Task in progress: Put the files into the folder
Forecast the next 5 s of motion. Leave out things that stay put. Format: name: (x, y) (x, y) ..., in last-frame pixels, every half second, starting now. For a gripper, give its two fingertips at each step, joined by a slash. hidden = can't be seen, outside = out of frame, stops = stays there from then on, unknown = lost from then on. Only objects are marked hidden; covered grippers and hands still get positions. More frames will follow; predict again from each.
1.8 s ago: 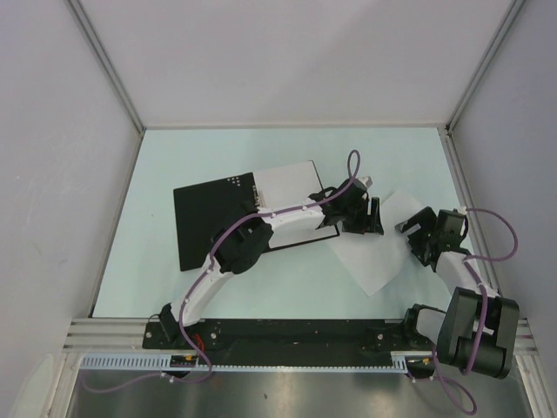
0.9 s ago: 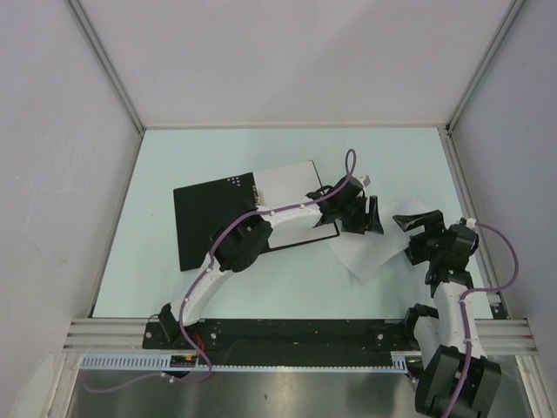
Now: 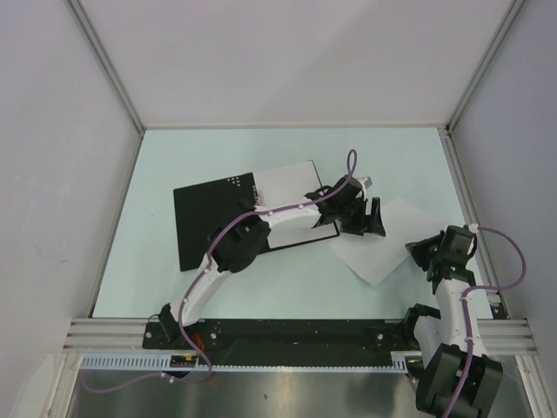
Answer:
printed white paper sheet: (386, 239) (391, 224) (383, 233) (383, 232) (372, 224) (353, 217) stops
robot's left gripper: (364, 233)/(385, 234) (381, 209)/(404, 228) (370, 225)/(388, 244) (380, 231)/(385, 235) (346, 214)/(346, 214) (329, 209)/(329, 209) (334, 202)/(334, 202) (335, 202)/(335, 202) (336, 203)/(336, 203) (335, 206)/(335, 206) (337, 209)/(337, 209)
robot's right gripper: (408, 244)/(408, 244) (406, 213)/(406, 213) (405, 218)/(405, 218) (402, 215)/(406, 220) (399, 175)/(422, 192) (376, 201)/(393, 217) (372, 233)/(380, 257) (366, 240)/(369, 261) (372, 235)/(373, 246) (376, 223)/(377, 231) (376, 227)/(376, 227)

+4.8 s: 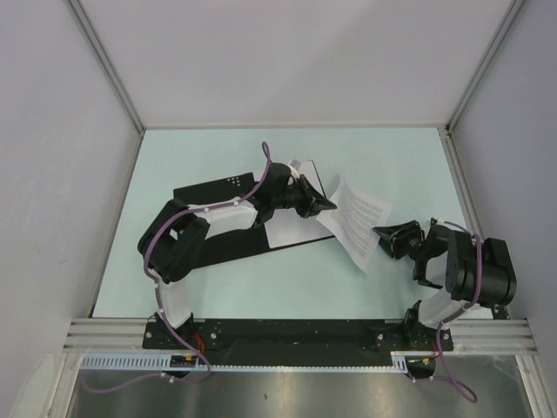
printed white paper sheet: (354, 222) (356, 208) (334, 177) (306, 190) (305, 198) (298, 199) (297, 199) (294, 201) stops
robot's left gripper: (336, 207)/(336, 207) (319, 223)/(332, 215) (251, 210)/(271, 204) (232, 224)/(250, 214) (235, 225)/(253, 214) (234, 223)/(252, 212) (234, 222)/(252, 212) (234, 222)/(252, 211) (234, 220)/(252, 210) (234, 220)/(253, 209) (238, 215)/(255, 204)
robot's right gripper: (375, 227)/(376, 234) (383, 194)/(383, 194) (327, 161)/(327, 161) (331, 175)/(331, 175) (330, 178)/(330, 178) (321, 179)/(321, 179) (318, 182)/(318, 182) (314, 184)/(314, 184) (314, 189)/(314, 189) (313, 184)/(320, 189) (321, 185)/(337, 185)

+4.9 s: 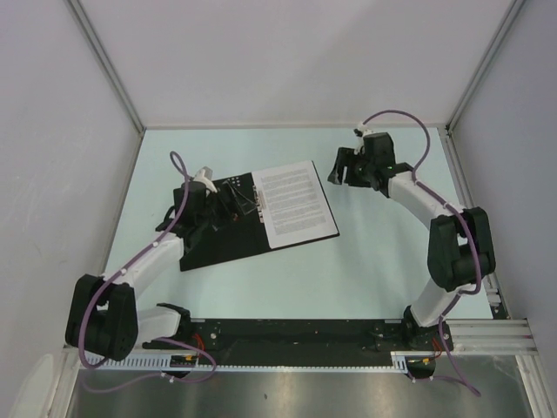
robot's left gripper: (236, 215)/(254, 205) (239, 197)/(253, 185) (249, 189)/(261, 177) (250, 189)/(262, 177) (254, 188)/(265, 176) (257, 186)/(267, 174) (262, 191)/(272, 180) (242, 191)/(258, 179) (229, 218)/(243, 206) stops
robot's right gripper: (329, 179)/(347, 181) (291, 211)/(291, 211) (289, 215)/(289, 215) (287, 215)/(287, 215) (287, 215)/(287, 215) (286, 215)/(286, 215) (285, 214)/(285, 214) (284, 214)/(285, 214) (258, 192)/(267, 201) (259, 197)/(263, 203) (257, 202)/(260, 206)

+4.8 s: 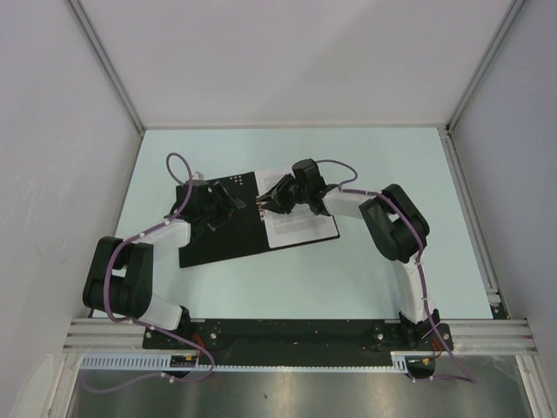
robot's left gripper: (229, 217)/(243, 204) (229, 216)/(244, 203) (233, 214)/(246, 201) (233, 214)/(246, 202) (233, 215)/(245, 203) (233, 216)/(245, 205) (223, 208)/(242, 194) (162, 245)/(177, 221) (163, 257)/(175, 231) stops
robot's right gripper: (258, 201)/(262, 206) (257, 204)/(257, 204) (263, 212)/(263, 212) (266, 217)/(266, 217) (265, 220)/(265, 220) (262, 219)/(262, 219) (259, 219)/(271, 224) (239, 243)/(258, 230) (250, 209)/(265, 201) (255, 209)/(260, 207) (256, 207)/(259, 205)

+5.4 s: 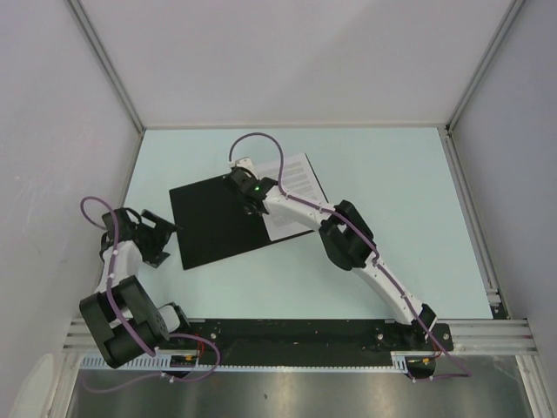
printed white paper sheet: (291, 197) (317, 189) (323, 191) (323, 191) (319, 193) (316, 198) (325, 201) (325, 201) (325, 192) (317, 181) (314, 185)
red folder with black interior: (250, 211) (276, 197) (281, 197) (281, 196) (278, 195) (275, 193) (286, 197) (286, 198) (300, 184) (310, 171) (312, 177)
robot's left gripper: (168, 253)/(179, 229) (202, 246)/(214, 227) (213, 244)/(223, 224) (216, 250)/(224, 228) (217, 237)/(218, 234) (214, 222)/(214, 222) (228, 222)/(228, 222) (230, 226)/(230, 226) (211, 221)/(229, 206) (199, 208)/(220, 193) (223, 212)/(243, 199)
robot's right gripper: (259, 204)/(259, 204) (285, 193)/(285, 193) (290, 191)/(290, 191) (290, 191)/(290, 191) (289, 193)/(289, 193) (267, 202)/(290, 195) (233, 256)/(251, 231) (244, 230)/(253, 222) (256, 220)/(256, 220) (298, 202)/(298, 202) (319, 236)/(319, 236)

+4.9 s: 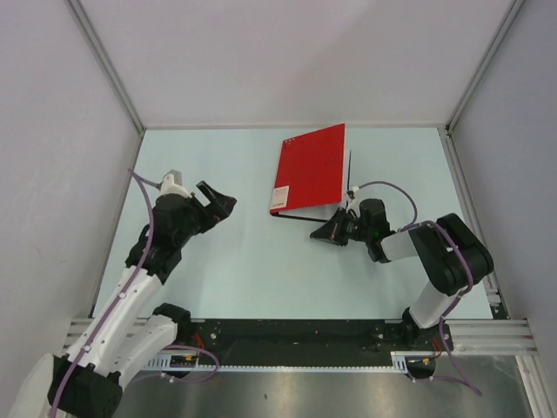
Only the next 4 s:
red folder with black interior: (312, 175) (312, 181) (312, 181) (312, 183) (306, 197) (306, 248) (304, 261) stops
robot's left gripper: (213, 213)/(233, 199) (256, 203)/(276, 193) (268, 197)/(288, 192) (275, 202)/(289, 199) (270, 222)/(278, 220) (265, 274)/(273, 273) (263, 288)/(270, 287) (240, 249)/(266, 247) unknown
robot's right gripper: (311, 234)/(311, 234) (339, 214)/(356, 218) (340, 191)/(352, 195) (339, 196)/(348, 198) (337, 214)/(342, 214) (338, 275)/(344, 275) (336, 283)/(343, 283) (331, 240)/(358, 238) unknown

